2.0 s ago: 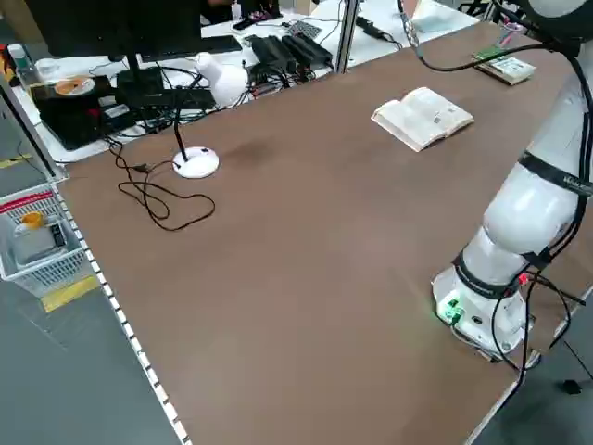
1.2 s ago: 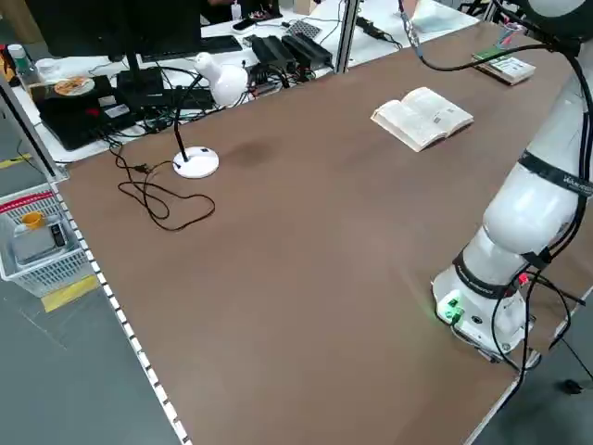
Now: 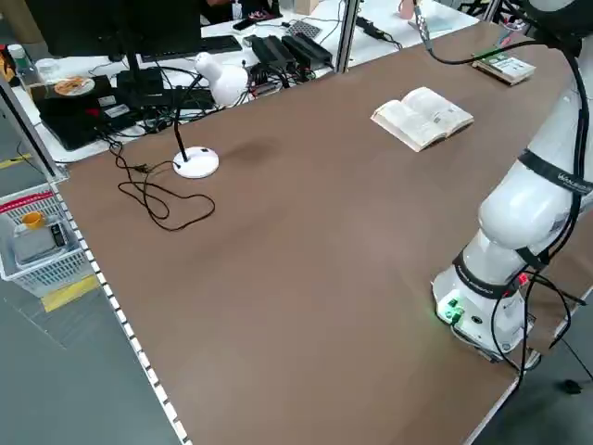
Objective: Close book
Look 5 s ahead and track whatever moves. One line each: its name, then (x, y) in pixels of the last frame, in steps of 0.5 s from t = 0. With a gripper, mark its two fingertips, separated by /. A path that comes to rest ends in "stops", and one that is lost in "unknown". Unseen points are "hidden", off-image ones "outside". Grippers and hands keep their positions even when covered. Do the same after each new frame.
right gripper: outside outside outside outside outside (479, 30)/(483, 31) (468, 47)/(471, 48) (458, 62)/(461, 63) (454, 70)/(457, 72) (450, 79)/(453, 80) (446, 86)/(450, 88)

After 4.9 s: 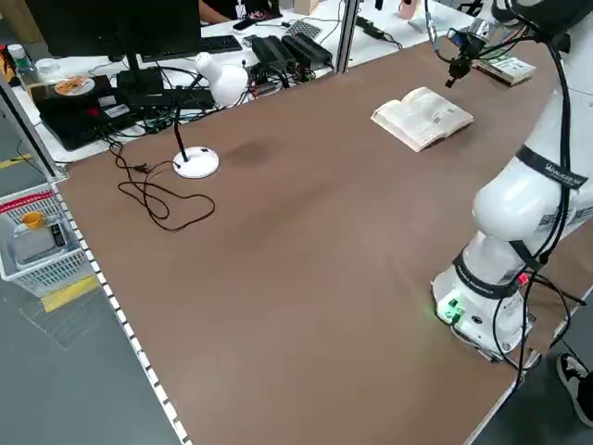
left gripper: (378, 9)/(408, 4) (378, 11)/(407, 6) (378, 13)/(407, 8) (378, 15)/(406, 9) (378, 16)/(406, 11) (377, 18)/(405, 12) (376, 21)/(405, 15) (377, 26)/(405, 20) (377, 31)/(406, 26) (380, 38)/(409, 34) (383, 45)/(412, 41)
right gripper: (447, 85)/(450, 87) (446, 90)/(449, 91) (445, 95)/(448, 96) (444, 98)/(447, 99) (442, 101)/(446, 102) (442, 104)/(445, 105) stops

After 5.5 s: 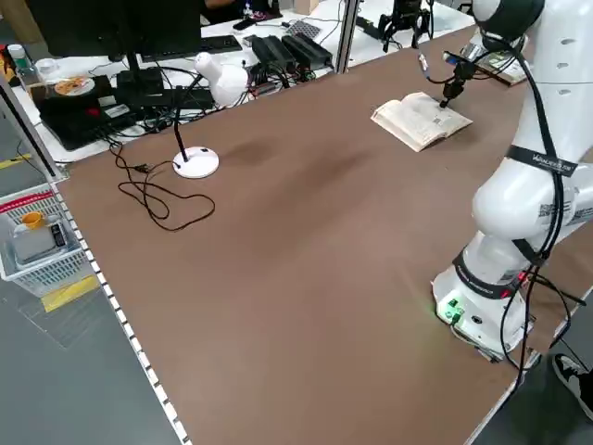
left gripper: (385, 52)/(414, 48) (385, 61)/(414, 58) (386, 68)/(415, 67) (390, 74)/(418, 73) (394, 81)/(422, 80) (398, 85)/(426, 84) (399, 87)/(427, 87) (397, 90)/(424, 90) (397, 94)/(424, 95) (398, 98)/(425, 100) (398, 102)/(425, 104)

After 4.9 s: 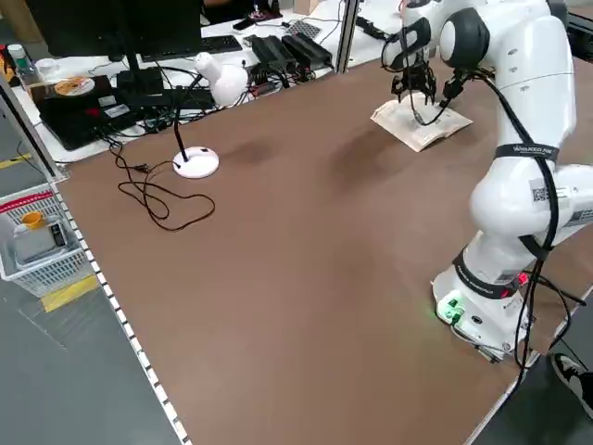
left gripper: (399, 102)/(426, 105) (395, 100)/(421, 101) (390, 98)/(416, 97) (385, 95)/(411, 94) (383, 98)/(409, 96) (381, 101)/(407, 99) (381, 103)/(407, 101) stops

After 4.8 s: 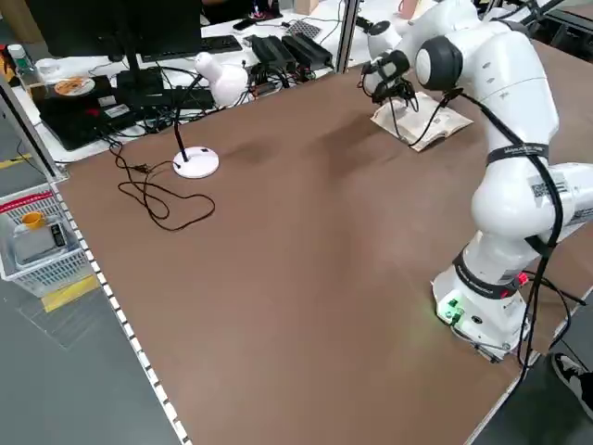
left gripper: (382, 108)/(408, 107) (384, 105)/(409, 104) (384, 104)/(409, 103) (384, 103)/(409, 102) (384, 105)/(409, 104) (385, 107)/(410, 106) (386, 108)/(411, 106) (388, 109)/(412, 106) (390, 109)/(414, 106) (392, 109)/(416, 105) (395, 107)/(418, 103)

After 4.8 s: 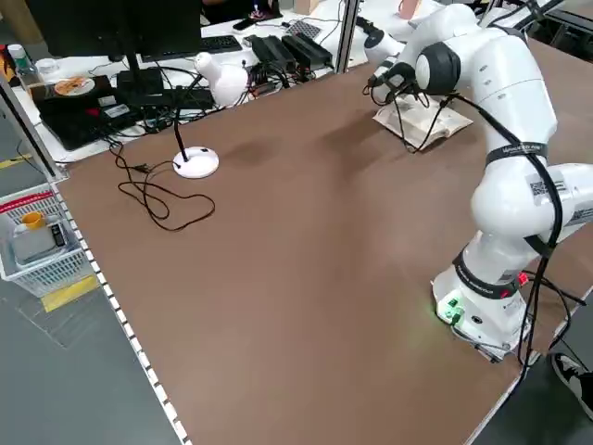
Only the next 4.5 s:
paperback book with white cover: (423, 120) (424, 117) (427, 115) (431, 113) (433, 113) (436, 112) stops
left gripper: (394, 108)/(417, 104) (398, 106)/(420, 102) (402, 103)/(424, 99) (406, 100)/(427, 96) (408, 99)/(429, 95) (409, 98)/(430, 95) (410, 97)/(431, 94) stops

